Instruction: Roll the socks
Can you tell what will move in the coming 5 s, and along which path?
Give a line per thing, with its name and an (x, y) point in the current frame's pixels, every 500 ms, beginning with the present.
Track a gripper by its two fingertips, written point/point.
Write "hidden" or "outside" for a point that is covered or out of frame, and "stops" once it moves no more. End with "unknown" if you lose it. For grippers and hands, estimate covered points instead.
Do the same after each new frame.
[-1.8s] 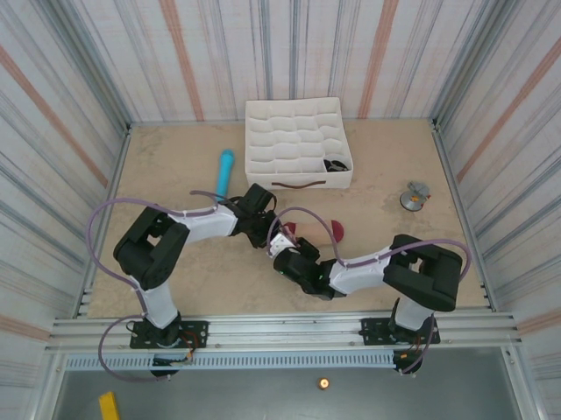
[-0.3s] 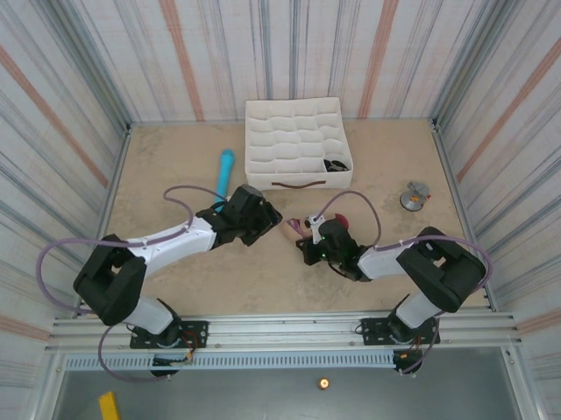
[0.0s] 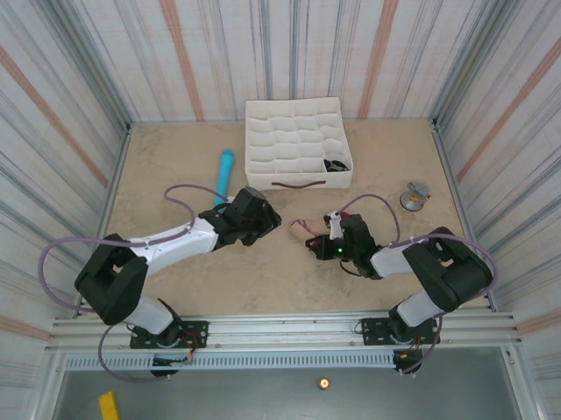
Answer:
beige sock with red toe: (318, 228) (321, 228) (323, 227) (325, 226) (317, 225) (300, 234) (300, 234) (300, 234) (302, 232) (305, 230) (310, 228)
robot's left gripper: (261, 232)/(279, 219) (279, 236)/(295, 228) (294, 233)/(306, 226) (304, 227)/(313, 222) (300, 226)/(303, 224) (281, 236)/(284, 233) (278, 239)/(281, 236) (278, 240)/(281, 237) (267, 248)/(284, 231) (259, 239)/(281, 221) (260, 236)/(282, 222)
robot's right gripper: (307, 243)/(309, 243) (311, 238)/(312, 238) (312, 235)/(312, 236) (312, 234)/(312, 235) (312, 233)/(319, 239) (296, 252)/(316, 245) (278, 256)/(294, 240) (284, 249)/(291, 242) (288, 247)/(290, 245) (295, 244)/(297, 243) (303, 240)/(305, 239)

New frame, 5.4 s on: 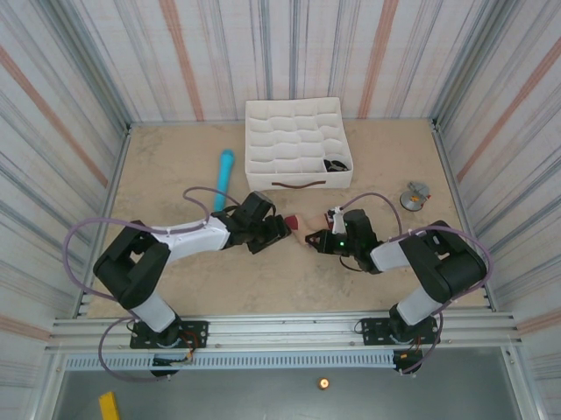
beige sock with red toe: (311, 228) (313, 227) (314, 225) (310, 225) (299, 229) (292, 233) (292, 234) (293, 233) (295, 233) (297, 232) (302, 232)
robot's left gripper: (269, 243)/(290, 232) (284, 237)/(298, 229) (295, 230)/(305, 224) (300, 227)/(302, 226) (281, 231)/(283, 230) (276, 237)/(277, 236) (277, 239)/(279, 237) (279, 240)/(280, 238) (273, 243)/(289, 226) (265, 236)/(283, 218) (263, 237)/(282, 224)
robot's right gripper: (308, 239)/(309, 239) (308, 236)/(309, 237) (309, 236)/(310, 236) (310, 235)/(315, 238) (303, 238)/(323, 232) (292, 256)/(312, 238) (282, 258)/(299, 240) (286, 249)/(292, 242) (289, 247)/(291, 245) (293, 246)/(295, 244) (299, 244)/(301, 244)

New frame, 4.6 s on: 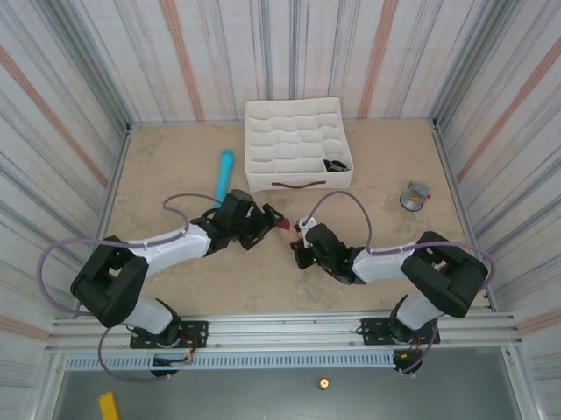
beige sock with red toe: (297, 232) (303, 232) (307, 232) (309, 231) (313, 230) (317, 229) (316, 227) (289, 232) stops
robot's left gripper: (264, 235)/(282, 218) (265, 237)/(284, 224) (271, 238)/(289, 227) (282, 243)/(299, 234) (293, 240)/(307, 232) (305, 234)/(317, 227) (311, 228)/(312, 227) (279, 233)/(282, 231) (277, 237)/(280, 235) (280, 240)/(282, 238) (282, 239)/(284, 237)
robot's right gripper: (293, 245)/(295, 245) (301, 244)/(303, 244) (307, 242)/(309, 243) (311, 243)/(312, 244) (316, 242)/(318, 244) (318, 240)/(319, 242) (317, 237)/(322, 241) (311, 233)/(326, 237) (288, 252)/(304, 243) (284, 253)/(300, 242) (292, 246)/(293, 245)

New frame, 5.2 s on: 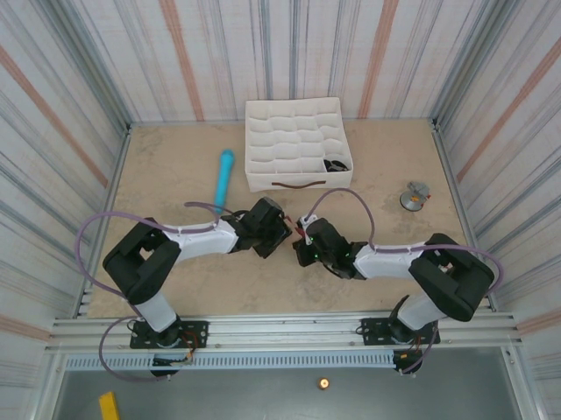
beige sock with red toe: (293, 233) (300, 231) (303, 232) (306, 233) (309, 234) (312, 234) (315, 234) (317, 233) stops
robot's left gripper: (276, 246)/(290, 232) (275, 240)/(297, 226) (281, 235)/(298, 227) (292, 235)/(306, 228) (304, 232)/(310, 229) (309, 227)/(315, 225) stops
robot's right gripper: (295, 245)/(297, 244) (303, 241)/(305, 242) (306, 243)/(308, 244) (307, 243)/(309, 244) (313, 243)/(315, 246) (320, 235)/(335, 249) (318, 231)/(334, 244) (313, 232)/(326, 241) (309, 234)/(318, 241) (308, 230)/(320, 240) (313, 231)/(322, 239)

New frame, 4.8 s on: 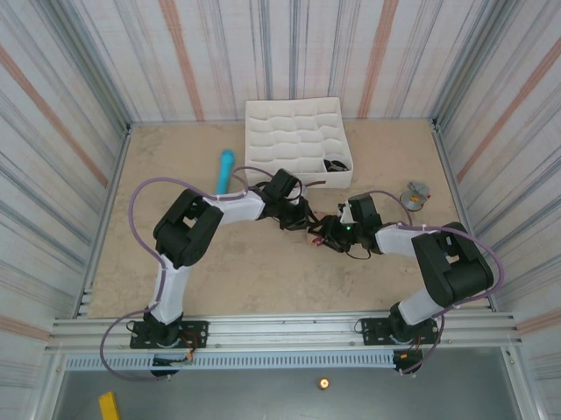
beige sock with red toe: (318, 230) (319, 230) (330, 229) (335, 196) (337, 162) (329, 158) (326, 161) (311, 172) (303, 185) (303, 193) (303, 195)
white compartment organizer box: (297, 144) (297, 144) (297, 144) (297, 144) (297, 144) (296, 146) (292, 153) (295, 166) (296, 171) stops
dark rolled sock: (336, 165) (336, 165) (336, 165) hidden hidden hidden hidden (334, 201) stops
robot's left gripper: (313, 227)/(318, 225) (313, 228)/(319, 226) (303, 239)/(321, 233) (274, 201)/(293, 197) (238, 173)/(256, 169) (243, 170)/(253, 168) (243, 183)/(245, 182) (243, 194)/(244, 194) stops
robot's right gripper: (310, 231)/(321, 240) (316, 234)/(320, 238) (327, 235)/(329, 237) (350, 206)/(353, 207) (339, 176)/(343, 176) (335, 174)/(339, 173) (331, 171)/(335, 169) (320, 179)/(323, 177) (311, 197)/(315, 195) (311, 201)/(314, 199) (312, 205)/(315, 203)

